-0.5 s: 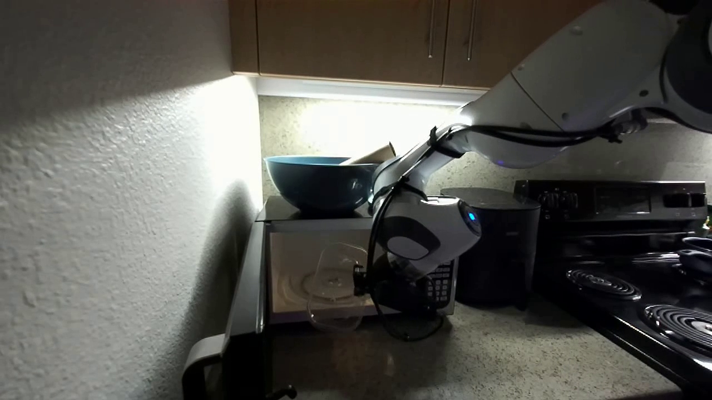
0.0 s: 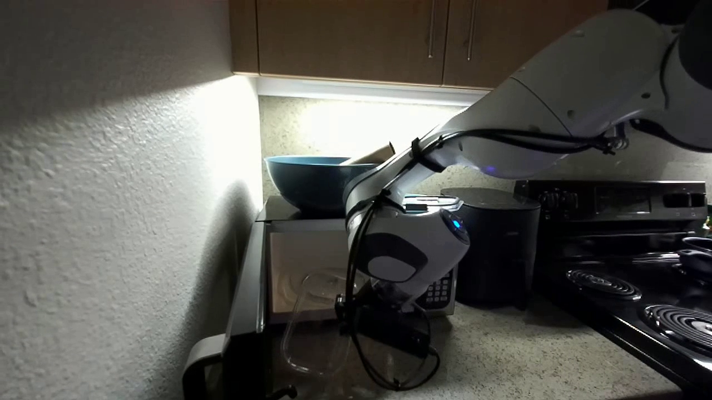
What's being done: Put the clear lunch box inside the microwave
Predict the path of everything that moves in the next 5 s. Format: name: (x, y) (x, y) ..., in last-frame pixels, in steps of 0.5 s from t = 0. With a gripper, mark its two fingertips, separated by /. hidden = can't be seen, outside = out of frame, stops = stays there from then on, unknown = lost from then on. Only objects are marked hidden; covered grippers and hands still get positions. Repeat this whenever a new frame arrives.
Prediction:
clear lunch box: (318, 322) (309, 314) (303, 307) (313, 308) (324, 310) (329, 301) (328, 277) (330, 271) (331, 275) (330, 280) (328, 284)
gripper: (344, 333)/(341, 332) (333, 315)/(330, 313) (325, 318)/(323, 317) (318, 306)/(316, 304) (326, 328)/(324, 326) (360, 312)/(358, 311) (343, 294)/(341, 292) (344, 267)/(342, 265) (339, 267)/(335, 265) stops

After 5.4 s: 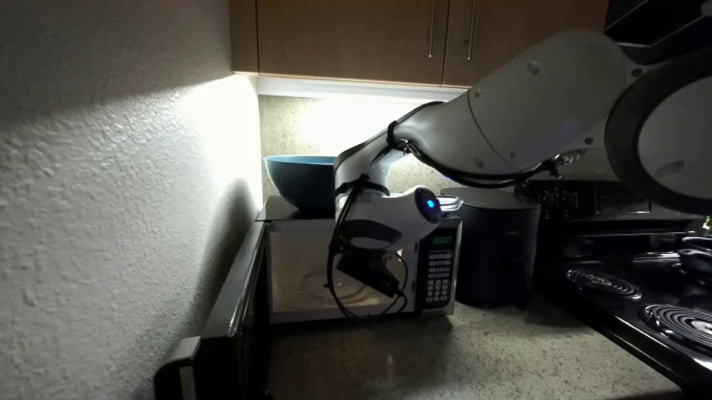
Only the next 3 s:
gripper: (354, 267)/(333, 255) (361, 271)/(333, 257) (375, 294)/(345, 280) (377, 274)/(347, 259) (379, 273)/(348, 259) (398, 272)/(368, 258) (425, 254)/(397, 235)

